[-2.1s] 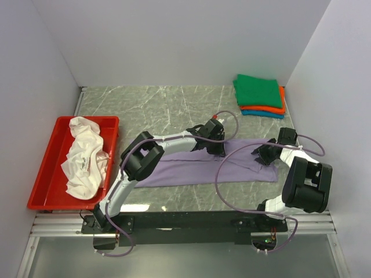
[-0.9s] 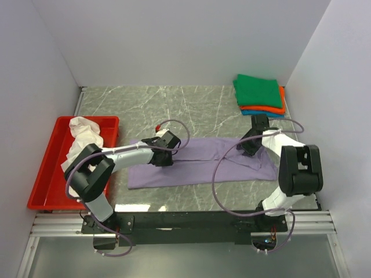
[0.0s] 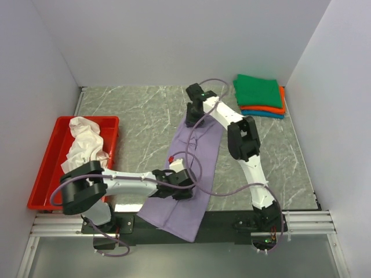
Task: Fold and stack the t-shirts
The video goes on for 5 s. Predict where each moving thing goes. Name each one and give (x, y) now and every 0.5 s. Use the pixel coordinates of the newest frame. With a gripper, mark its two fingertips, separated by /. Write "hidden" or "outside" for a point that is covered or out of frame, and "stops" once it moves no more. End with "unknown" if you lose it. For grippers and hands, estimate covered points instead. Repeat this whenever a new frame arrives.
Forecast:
lavender t-shirt: (188, 177) (187, 175) (187, 174) (184, 166) (181, 153) (180, 147) stops
robot's left gripper: (187, 196)/(192, 195) (188, 168)/(194, 166) (193, 128)/(199, 127) (190, 124)/(195, 123) (176, 106)/(185, 101) (179, 102)/(188, 96) (170, 158)/(174, 156) (176, 180)/(183, 180) (183, 192)/(190, 193) (187, 195)/(187, 195) (187, 198)/(187, 198)
robot's right gripper: (188, 127)/(194, 128) (191, 111)/(199, 112) (207, 127)/(216, 129) (217, 146)/(225, 148) (219, 152)/(228, 153) (219, 161)/(227, 163) (215, 179)/(220, 180) (212, 182)/(217, 183) stops

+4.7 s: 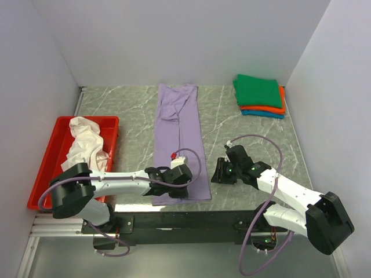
lavender t-shirt: (180, 147) (179, 148) (177, 149) (177, 149) (176, 149) (176, 149) (176, 149) (176, 149) (180, 150) (180, 144) (180, 134)
robot's left gripper: (188, 195)/(188, 195) (183, 201)/(183, 201) (180, 201)/(180, 201) (179, 204)/(179, 204) (168, 203)/(176, 202) (147, 210)/(156, 206) (143, 210)/(151, 205) (151, 206)/(151, 206) (161, 207)/(161, 207) (162, 188)/(162, 188) (163, 154)/(163, 154)
robot's right gripper: (212, 181)/(217, 181) (212, 182)/(217, 183) (212, 183)/(217, 184) (209, 186)/(215, 186) (206, 198)/(211, 199) (201, 203)/(205, 204) (198, 205)/(201, 206) (201, 206)/(201, 206) (209, 204)/(209, 204) (202, 185)/(202, 185) (198, 154)/(198, 154)

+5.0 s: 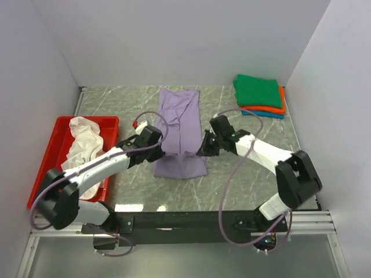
lavender t-shirt: (180, 134) (180, 128) (180, 127) (180, 127) (180, 127) (180, 128) (182, 139) (183, 151) (184, 159) stops
robot's left gripper: (163, 154)/(163, 154) (163, 133)/(163, 133) (160, 130)/(160, 130) (151, 131)/(165, 123) (166, 141)/(168, 140) (173, 156)/(173, 156) (179, 179)/(179, 179) (168, 179)/(173, 177) (155, 108)/(160, 105) (160, 113)/(166, 111) (162, 118)/(168, 116)
robot's right gripper: (198, 154)/(198, 154) (196, 132)/(196, 132) (200, 129)/(200, 129) (199, 127)/(205, 130) (191, 144)/(196, 146) (194, 153)/(198, 154) (199, 171)/(202, 172) (208, 187)/(213, 189) (198, 173)/(204, 174) (193, 179)/(198, 179) (183, 186)/(188, 185)

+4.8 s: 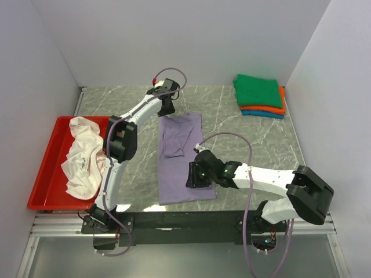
robot's left gripper: (163, 115)/(168, 114) (162, 117)/(164, 116) (162, 116)/(163, 116) (160, 115)/(166, 114) (162, 116)/(163, 116) (158, 114)/(158, 114) (156, 111)/(156, 111) (146, 106)/(158, 103) (159, 109)/(160, 109) (160, 119)/(160, 119) (157, 120)/(157, 120)
robot's right gripper: (187, 185)/(192, 184) (182, 189)/(187, 189) (180, 189)/(185, 189) (179, 189)/(184, 189) (178, 189)/(182, 188) (176, 189)/(181, 189) (175, 189)/(180, 189) (179, 185)/(186, 185) (195, 129)/(201, 131) (190, 123)/(194, 125) (195, 118)/(198, 120)

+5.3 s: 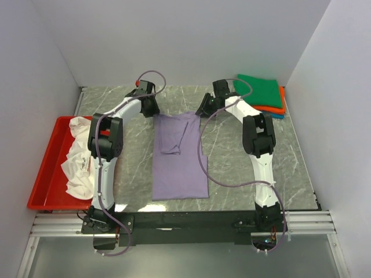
lavender t-shirt: (180, 156) (180, 156) (180, 156) (180, 156) (180, 156) (180, 156) (180, 156) (179, 150) (179, 139) (180, 133) (179, 132)
robot's left gripper: (153, 116)/(158, 114) (146, 124)/(153, 119) (147, 169)/(154, 165) (150, 193)/(156, 189) (151, 200)/(155, 197) (152, 201)/(156, 198) (154, 198)/(154, 198) (156, 180)/(156, 180) (154, 139)/(154, 139) (156, 115)/(156, 115) (143, 117)/(155, 107)
robot's right gripper: (196, 114)/(200, 116) (208, 128)/(213, 131) (211, 171)/(215, 173) (207, 194)/(211, 195) (204, 196)/(208, 198) (203, 196)/(206, 198) (207, 195)/(207, 195) (207, 181)/(207, 181) (207, 141)/(207, 141) (203, 113)/(203, 113) (199, 106)/(205, 109)

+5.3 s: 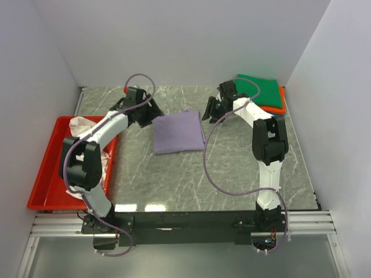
lavender t-shirt: (179, 133) (179, 133) (179, 133) (181, 132) (201, 117) (220, 104) (232, 96) (238, 92) (245, 85) (251, 79) (254, 79)
robot's left gripper: (152, 122)/(163, 115) (170, 142)/(178, 137) (172, 145)/(180, 141) (165, 147)/(173, 144) (155, 150)/(163, 148) (152, 149)/(160, 148) (149, 151)/(155, 150) stops
robot's right gripper: (202, 120)/(209, 122) (195, 129)/(203, 130) (194, 129)/(201, 129) (194, 131)/(194, 131) (212, 112)/(212, 112) (234, 93)/(234, 93) (245, 77)/(245, 77) (248, 74)/(248, 74) (252, 66)/(252, 66) (257, 58)/(257, 58) (266, 66)/(266, 66)

